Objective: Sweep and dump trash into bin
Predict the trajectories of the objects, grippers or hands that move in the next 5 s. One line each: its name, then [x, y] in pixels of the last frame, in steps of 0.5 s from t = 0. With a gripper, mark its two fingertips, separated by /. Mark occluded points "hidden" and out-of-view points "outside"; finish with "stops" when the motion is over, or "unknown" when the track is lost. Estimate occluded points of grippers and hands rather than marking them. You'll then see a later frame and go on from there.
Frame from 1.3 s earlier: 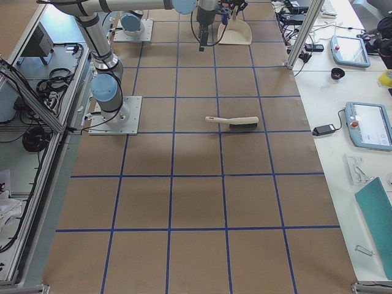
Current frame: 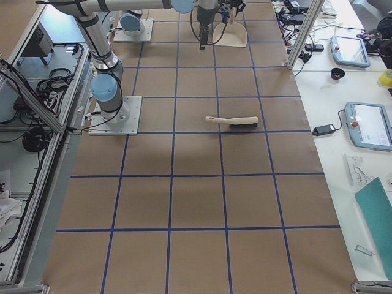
robot's left gripper: [230, 17]/[235, 17] [229, 9]/[242, 10] outside outside outside outside outside outside outside outside outside

